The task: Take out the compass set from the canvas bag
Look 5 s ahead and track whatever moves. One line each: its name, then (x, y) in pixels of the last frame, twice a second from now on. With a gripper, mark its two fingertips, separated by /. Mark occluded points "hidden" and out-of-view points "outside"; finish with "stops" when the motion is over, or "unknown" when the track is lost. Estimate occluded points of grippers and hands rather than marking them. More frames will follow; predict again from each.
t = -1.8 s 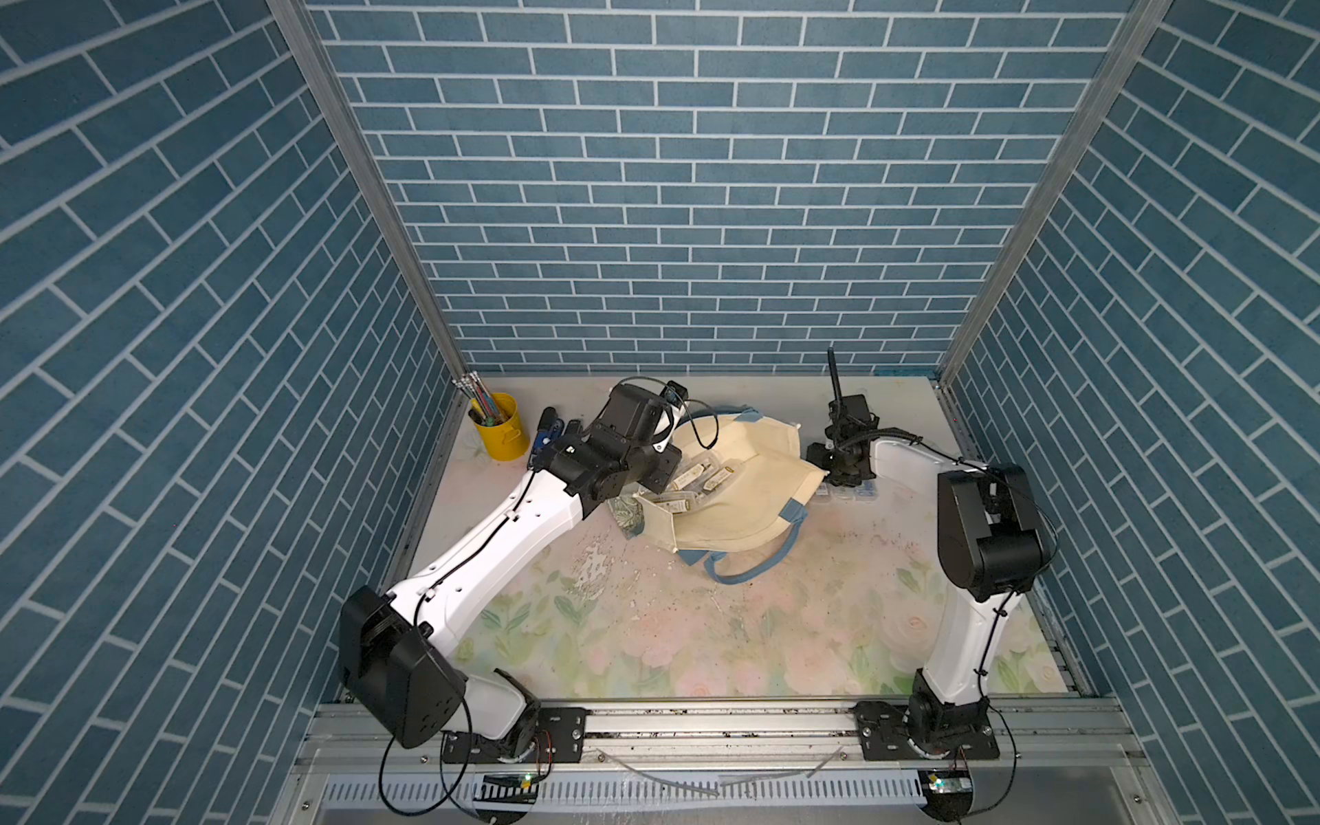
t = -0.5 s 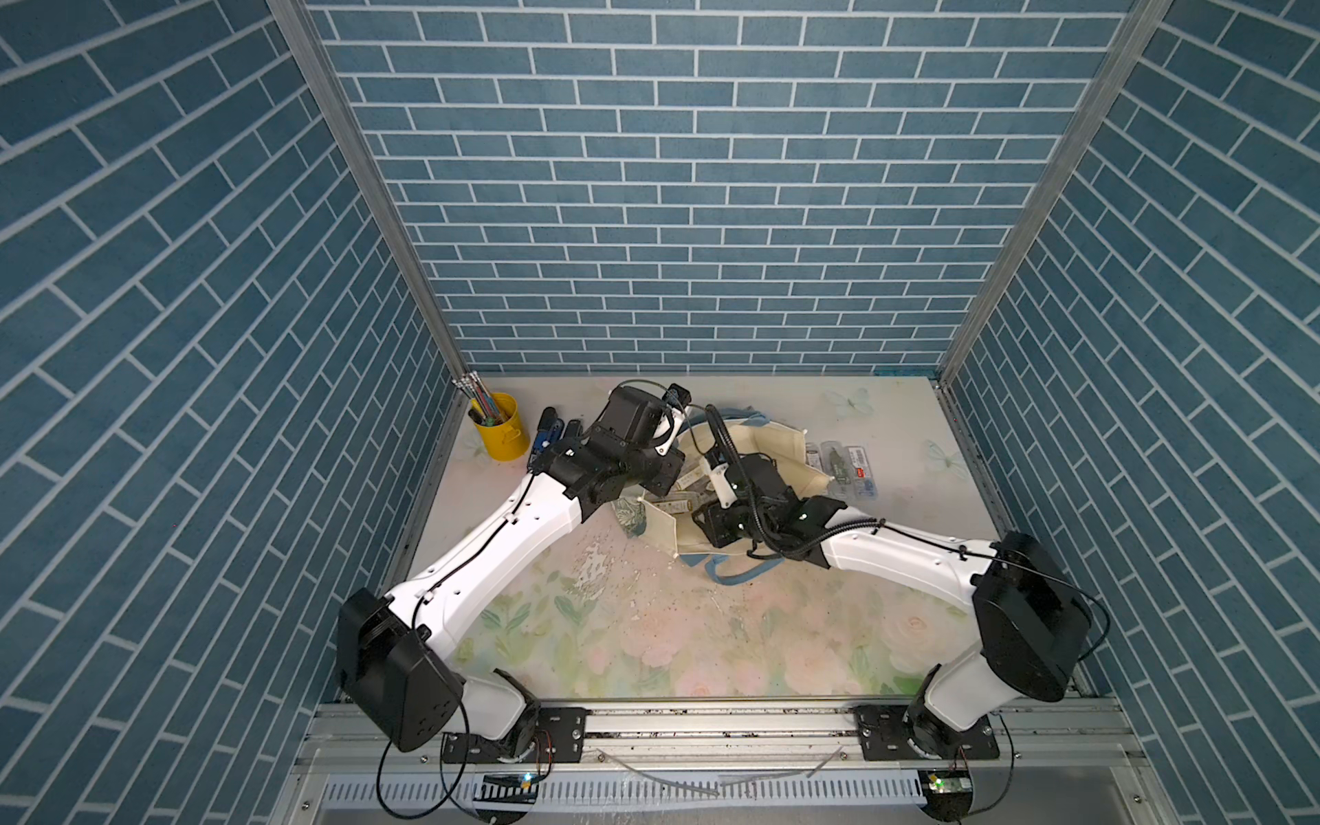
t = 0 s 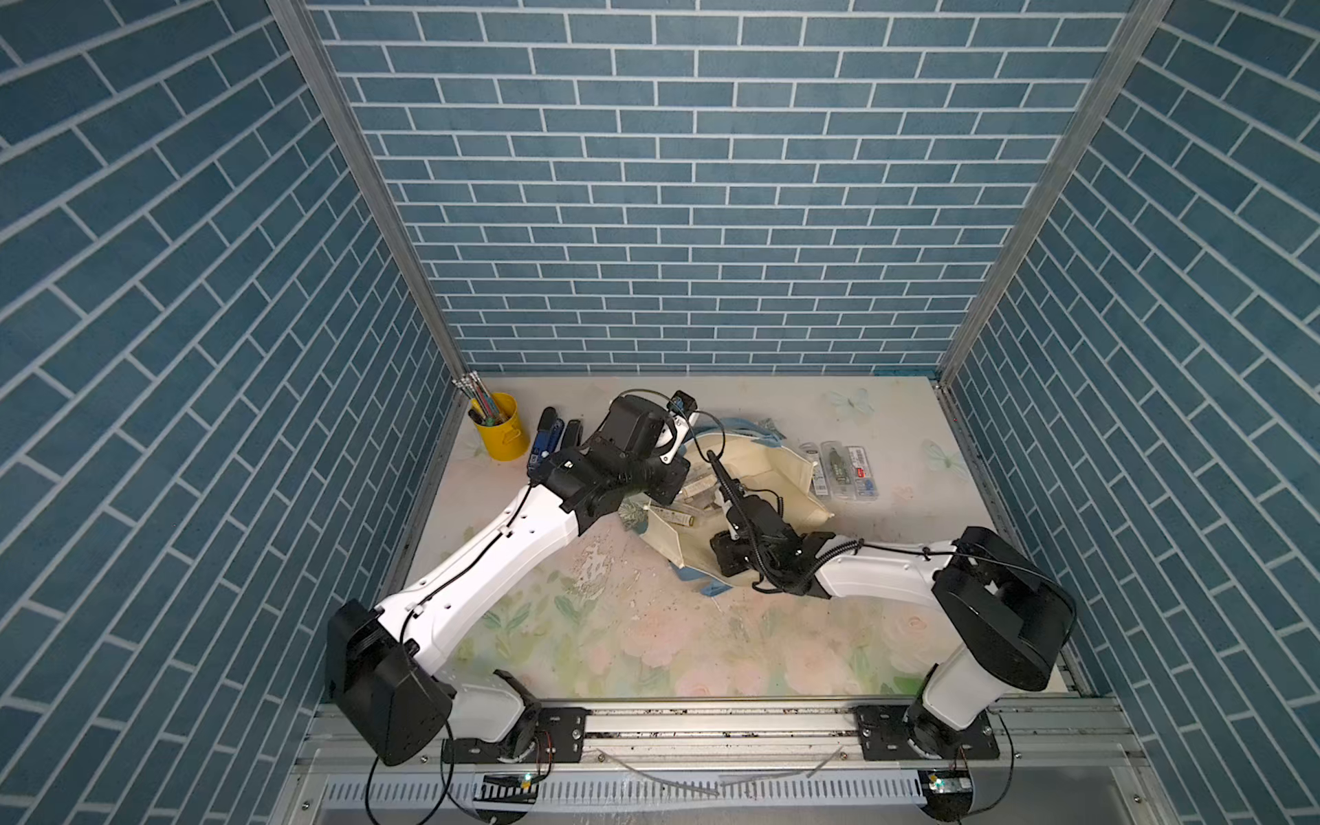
robot's right gripper: (713, 542)/(728, 537) (729, 492)/(750, 498) (729, 484)/(750, 494) (719, 480)/(736, 491) (718, 474)/(725, 480) (696, 472)/(707, 480) (704, 474)/(711, 478) (712, 459)/(720, 462) (727, 453)/(735, 455) (749, 465)/(758, 464) (777, 444)/(787, 441)

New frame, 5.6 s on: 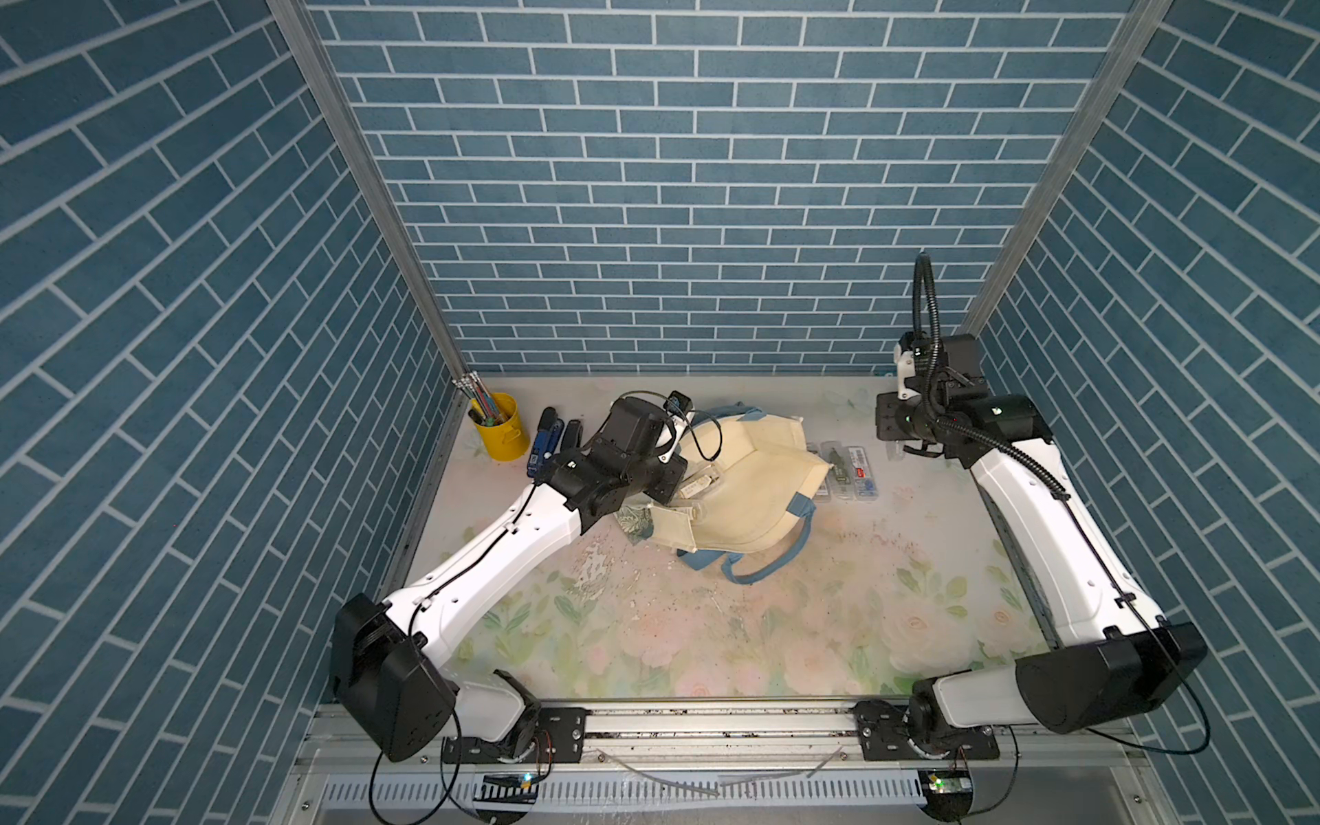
slim clear compass case: (903, 443) (906, 460) (900, 468) (895, 469) (891, 472) (887, 474) (887, 474) hidden hidden hidden hidden
robot's left gripper: (670, 458)/(674, 460) (671, 458)/(675, 460) (672, 458)/(676, 461) (672, 458)/(676, 461) (672, 458)/(676, 461) (672, 459)/(676, 462) (673, 461)/(676, 463) (670, 464)/(674, 467) (641, 467)/(664, 483) (647, 471)/(663, 482) (662, 467)/(664, 469)
robot's right gripper: (886, 413)/(897, 412) (900, 455)/(910, 456) (893, 462)/(902, 462) (886, 466)/(902, 465) (874, 458)/(890, 457) (875, 459)/(890, 458) (823, 421)/(840, 413) (745, 448)/(752, 436) (744, 430)/(746, 427) stops

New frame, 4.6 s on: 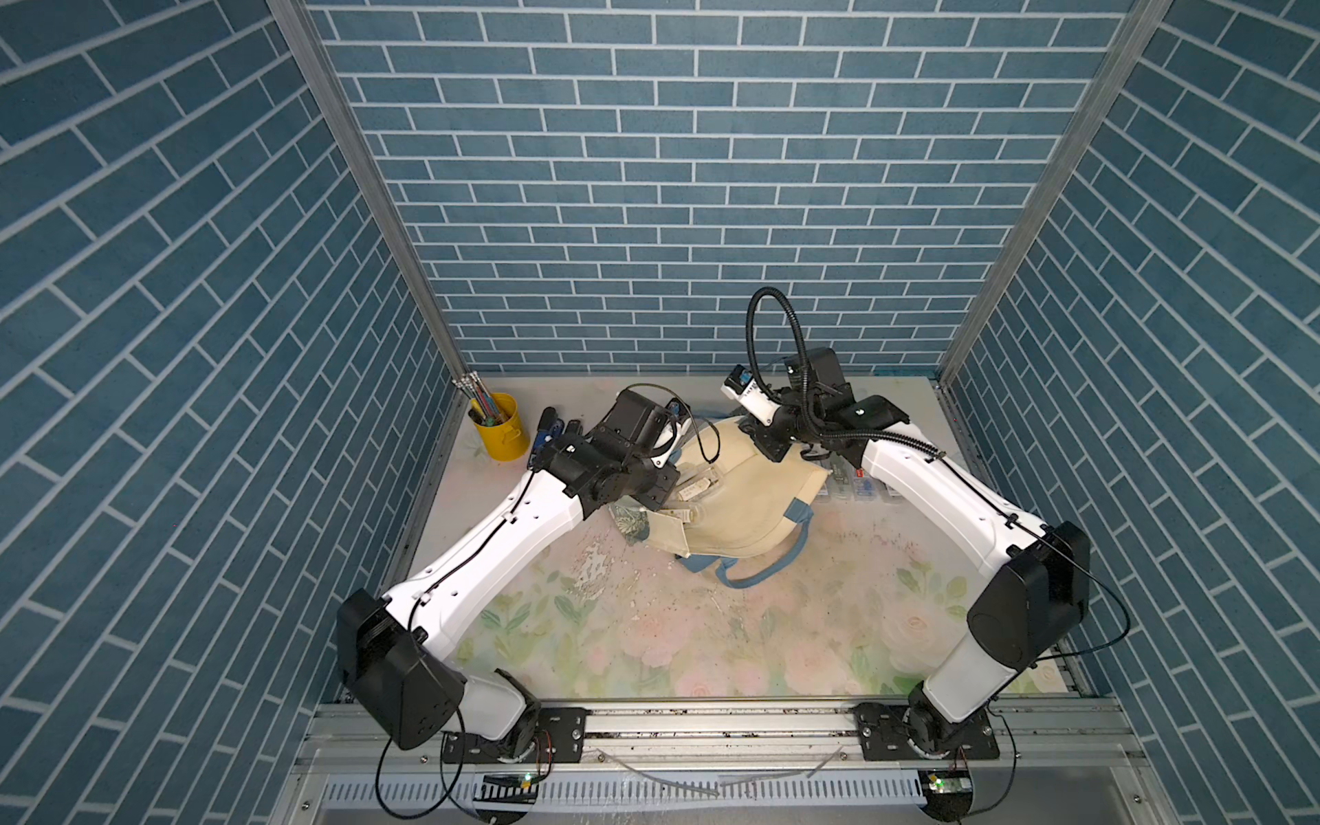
slim clear compass case: (670, 509) (669, 509) (668, 509) (668, 512) (669, 514) (672, 514) (674, 514) (674, 515) (681, 517) (704, 517) (730, 516)
robot's right gripper: (742, 426)/(744, 424) (753, 428)/(761, 418) (701, 503)/(707, 494) (690, 550)/(697, 543) (706, 500)/(720, 498) (683, 498)/(699, 486) (679, 525)/(693, 512) (675, 536)/(682, 529) (690, 534)/(695, 530) (698, 524)/(704, 520) (748, 539)/(754, 533)

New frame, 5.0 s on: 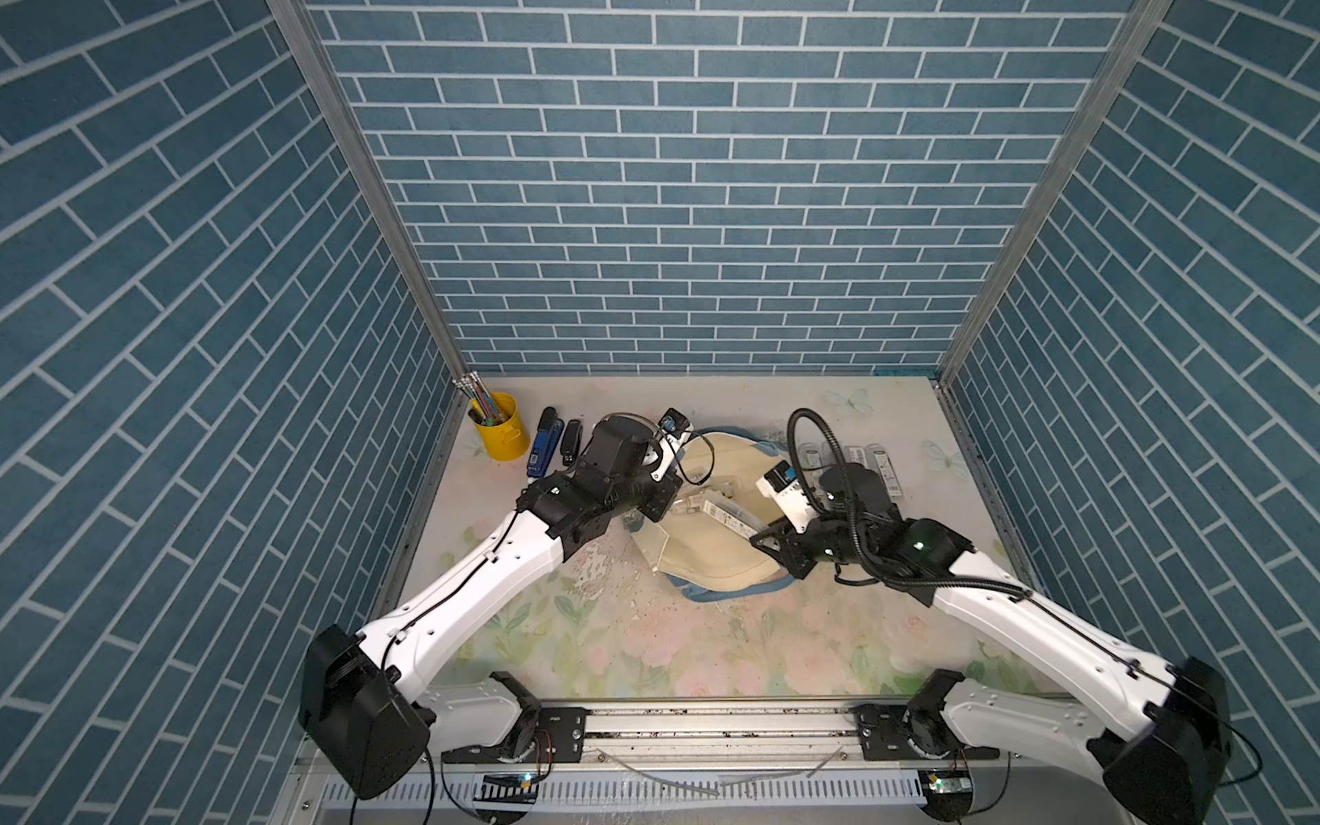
slim clear compass case: (732, 516) (815, 473) (893, 490) (906, 517) (905, 531) (905, 536) (904, 536) (903, 536) (902, 536) (901, 536) hidden
robot's right gripper: (753, 540)/(759, 534) (831, 504)/(838, 500) (902, 493)/(909, 498) (900, 541)/(906, 548) (906, 545)/(916, 560) (914, 547)/(929, 570) (910, 524)/(925, 544) (903, 518)/(916, 534) (900, 515)/(913, 531) (898, 503)/(914, 517) (855, 513)/(871, 520)

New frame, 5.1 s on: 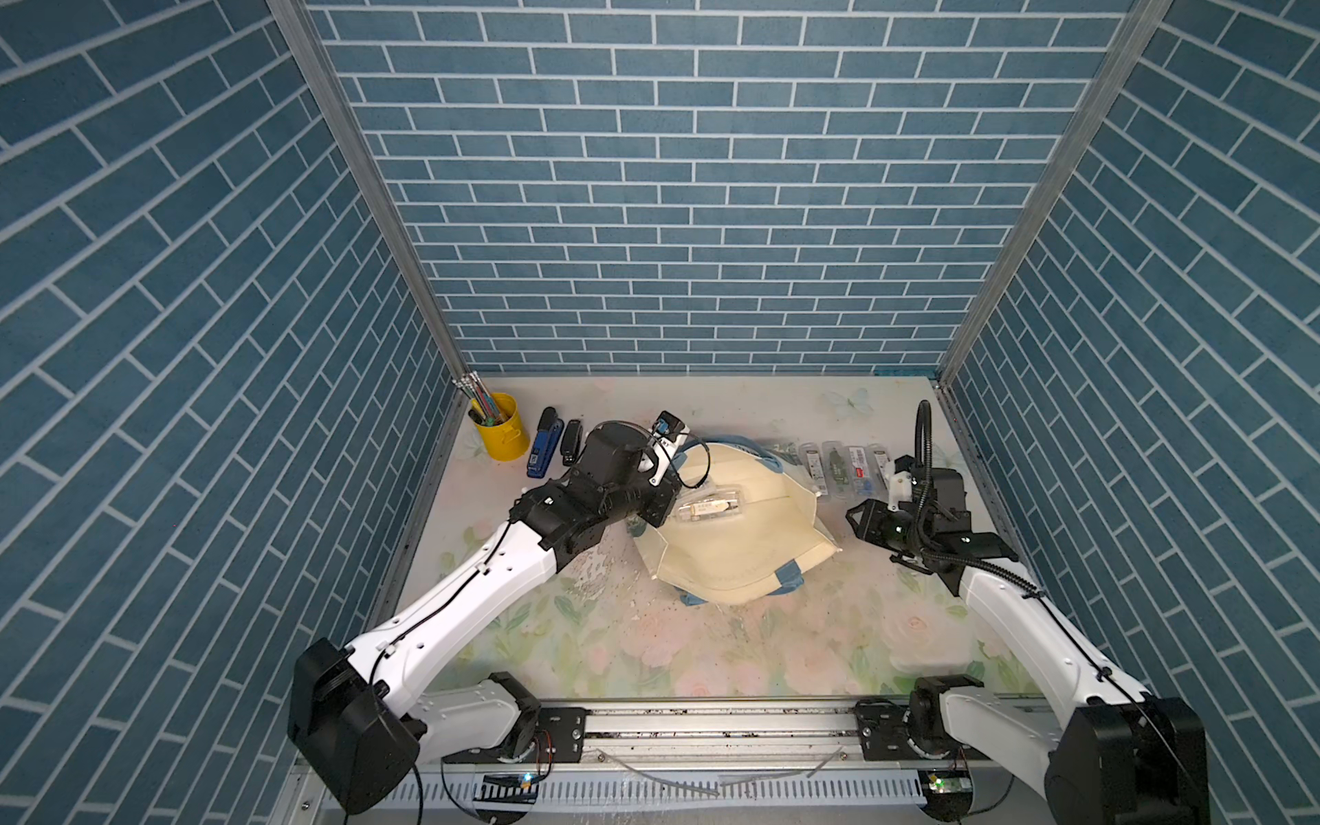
robot's right gripper: (849, 514)/(864, 520) (779, 504)/(790, 495) (721, 530)/(730, 511) (702, 517)/(713, 489) (696, 522)/(709, 490) (695, 524)/(705, 501) (690, 530)/(703, 505) (694, 525)/(704, 505) (703, 527)/(714, 510) (710, 525)/(718, 514) (703, 534)/(713, 520)

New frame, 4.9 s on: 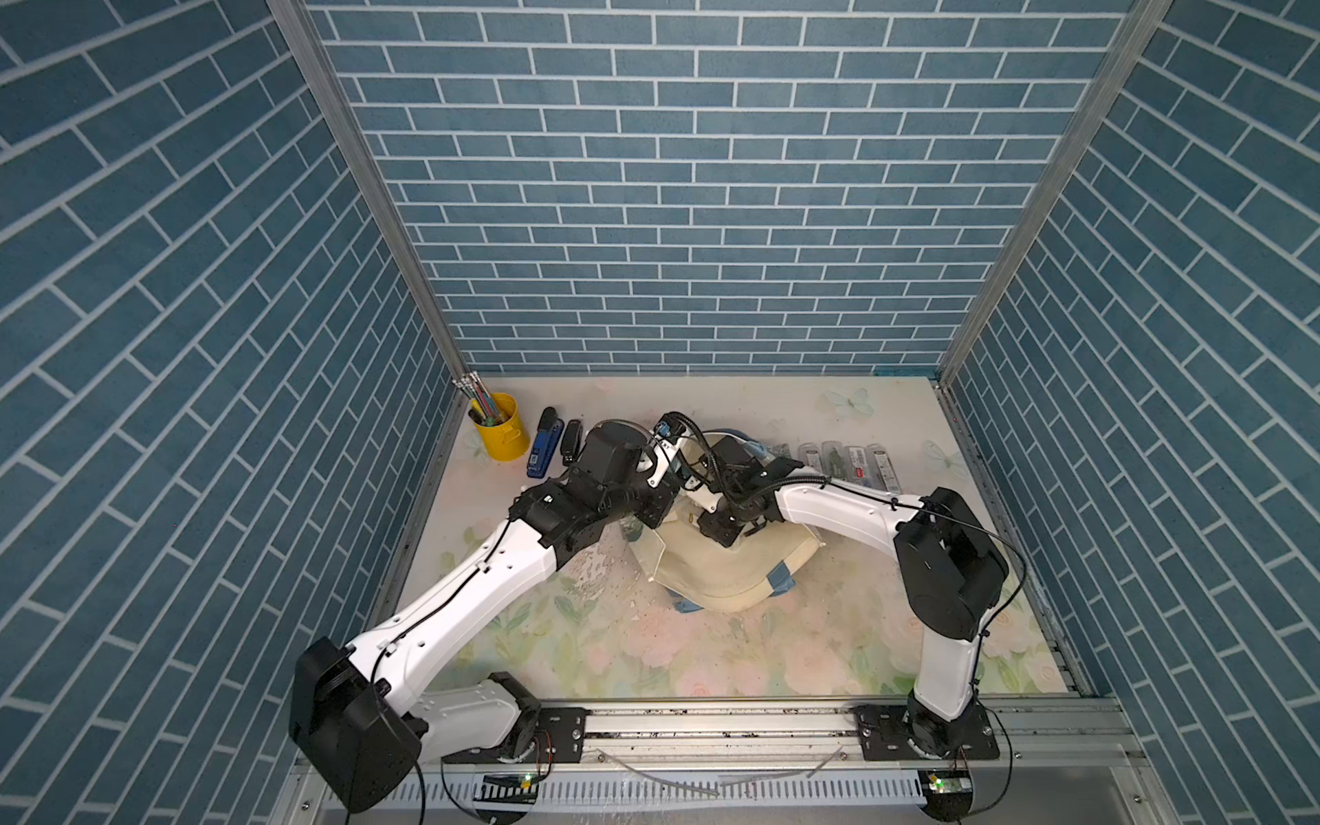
clear plastic compass case: (703, 514) (701, 515) (719, 514) (743, 519) (832, 513) (878, 523) (883, 545) stops
robot's right gripper: (704, 533)/(714, 519) (704, 538)/(709, 531) (720, 528)/(725, 521) (748, 534)/(755, 526) (856, 469)/(867, 466) (870, 531)/(880, 530) (875, 550)/(885, 548) (874, 553)/(891, 550) (869, 553)/(886, 550) (869, 550)/(885, 547) (860, 546)/(881, 542)

